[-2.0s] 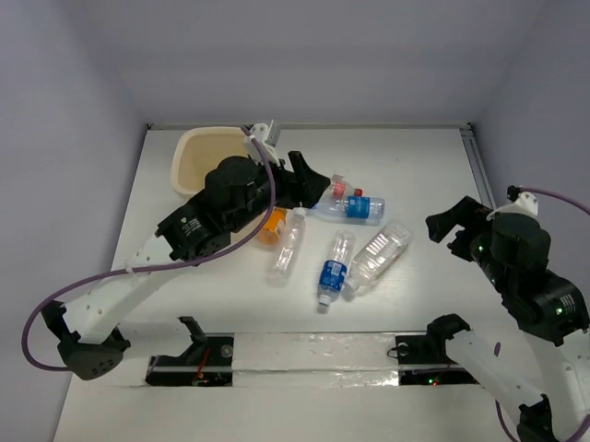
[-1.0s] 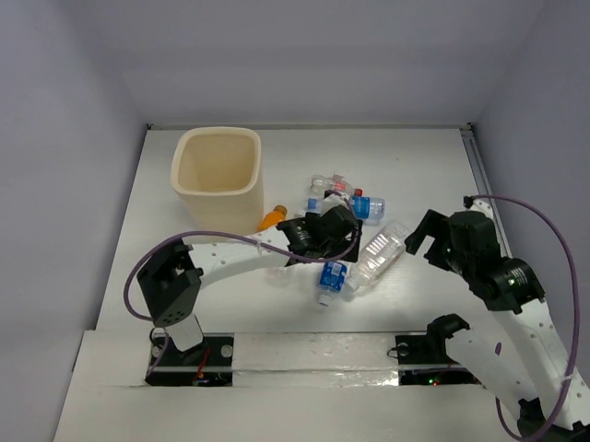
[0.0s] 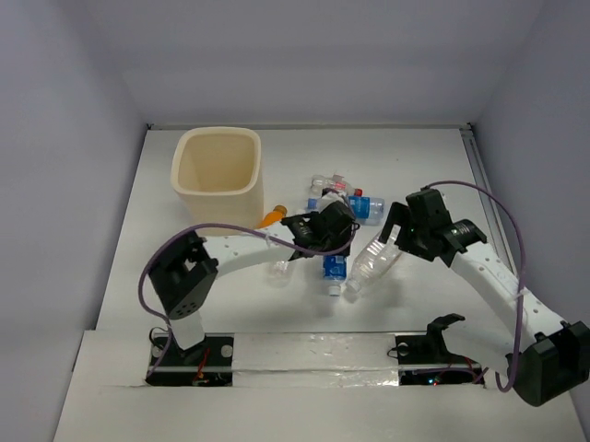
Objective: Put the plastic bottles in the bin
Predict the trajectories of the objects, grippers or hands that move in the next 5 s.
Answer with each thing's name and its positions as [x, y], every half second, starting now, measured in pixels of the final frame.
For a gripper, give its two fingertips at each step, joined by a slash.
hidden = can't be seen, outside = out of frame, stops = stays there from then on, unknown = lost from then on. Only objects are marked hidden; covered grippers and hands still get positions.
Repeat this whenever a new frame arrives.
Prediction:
blue-label bottle with white cap: [336, 254] [292, 176] [232, 127] [206, 146] hidden hidden hidden hidden hidden hidden hidden
large clear square bottle: [378, 256] [377, 258] [377, 259] [385, 249] [337, 164] [240, 115] [221, 157] [211, 187] stops
robot's left gripper: [329, 244]/[346, 247] [303, 165]/[321, 164] [199, 96]/[220, 89] [188, 131]/[208, 125] [179, 120]/[215, 110] [188, 178]/[199, 174] [217, 228]/[231, 226] [276, 245]/[295, 248] [274, 244]/[300, 247] [274, 251]/[304, 254] [279, 258]/[296, 260]
robot's right gripper: [381, 239]/[411, 250] [373, 238]/[402, 251] [369, 240]/[397, 253] [377, 230]/[403, 243] [331, 140]/[357, 151] [230, 95]/[261, 100] [210, 121]/[245, 117] [306, 133]/[309, 133] [353, 201]/[381, 204] [368, 201]/[394, 218] [368, 199]/[383, 225]

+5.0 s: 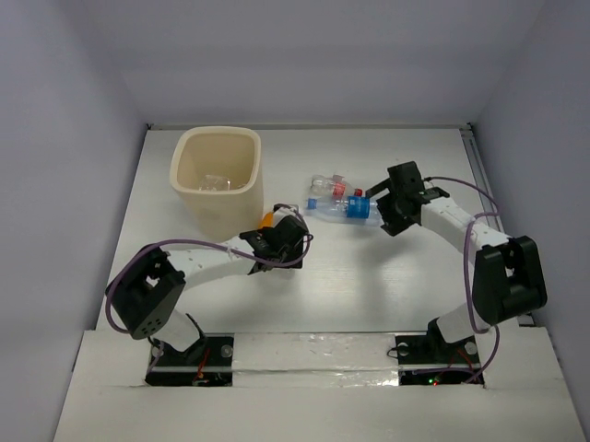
slim clear bottle with white cap: [289, 244] [291, 228] [239, 136] [207, 133] [219, 147] [226, 154] [220, 139] hidden [218, 162] stops
blue-label bottle with blue cap: [348, 208] [348, 210] [351, 217] [366, 222] [355, 155] [281, 115] [243, 151] hidden [242, 180] stops
small orange bottle: [269, 225] [270, 224] [271, 226] [271, 226] [271, 226] [271, 226] [272, 226] [280, 226] [286, 226] hidden hidden
robot's left gripper: [279, 258]/[296, 260] [291, 263]/[308, 265] [240, 166]/[259, 162] [201, 158]/[221, 153] [203, 170]/[230, 164] [184, 159]/[223, 150] [167, 150]/[208, 138] [166, 158]/[199, 146] [221, 152]/[223, 151] [298, 218]/[302, 218] [275, 236]/[306, 233]
robot's right gripper: [368, 199]/[382, 225] [363, 193]/[372, 220] [365, 206]/[373, 225] [381, 210]/[391, 228] [374, 137]/[385, 155] [294, 91]/[315, 103] [246, 121]/[270, 124] [222, 154]/[258, 142] [283, 131]/[283, 131] [346, 183]/[346, 183] [346, 202]/[350, 202]

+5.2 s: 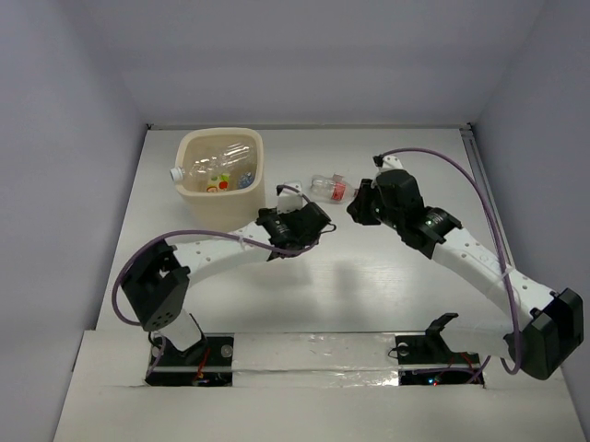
small orange bottle: hidden hidden [282, 226] [283, 223] [283, 222] hidden [208, 127] hidden hidden [234, 159] [233, 162]
small red-label bottle: [335, 189] [335, 189] [335, 189] [335, 189] [335, 189] [335, 189] [335, 190] [335, 193] [327, 173] [293, 122] [216, 124]
robot's left gripper: [273, 235]/[304, 233] [277, 220]/[307, 219] [267, 220]/[294, 224] [267, 229]/[292, 233] [279, 230]/[298, 233] [278, 162]/[302, 157] [208, 153]/[230, 141] [220, 161]/[242, 153] [222, 176]/[244, 172] [207, 160]/[244, 151] [165, 152]/[200, 135]
robot's right gripper: [348, 207]/[353, 207] [360, 207]/[364, 207] [368, 202]/[375, 203] [366, 201]/[384, 204] [345, 176]/[370, 174] [332, 186]/[356, 174] [318, 191]/[338, 175] [321, 201]/[339, 188] [316, 182]/[332, 175] [284, 113]/[300, 110] [193, 118]/[211, 117]

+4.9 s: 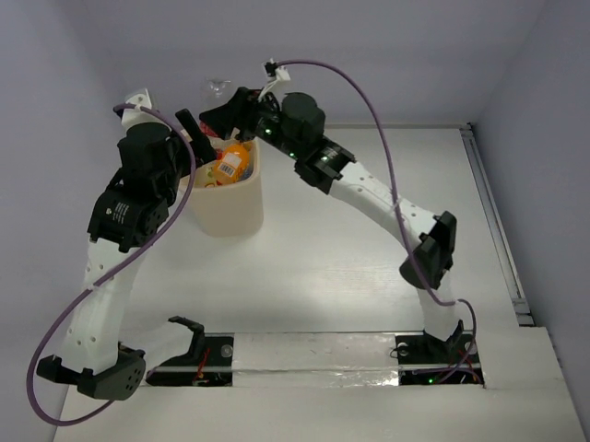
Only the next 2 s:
small red-label bottle: [216, 118] [217, 148] [213, 162] [211, 169] [212, 171]
robot's left gripper: [171, 153]/[207, 138] [155, 156]/[179, 138] [156, 167]/[180, 148] [138, 143]/[166, 120] [138, 160]/[172, 142]
robot's right gripper: [202, 114]/[219, 112] [207, 140]/[227, 141] [203, 151]/[234, 148] [260, 136]/[268, 134] [420, 194]/[440, 192]

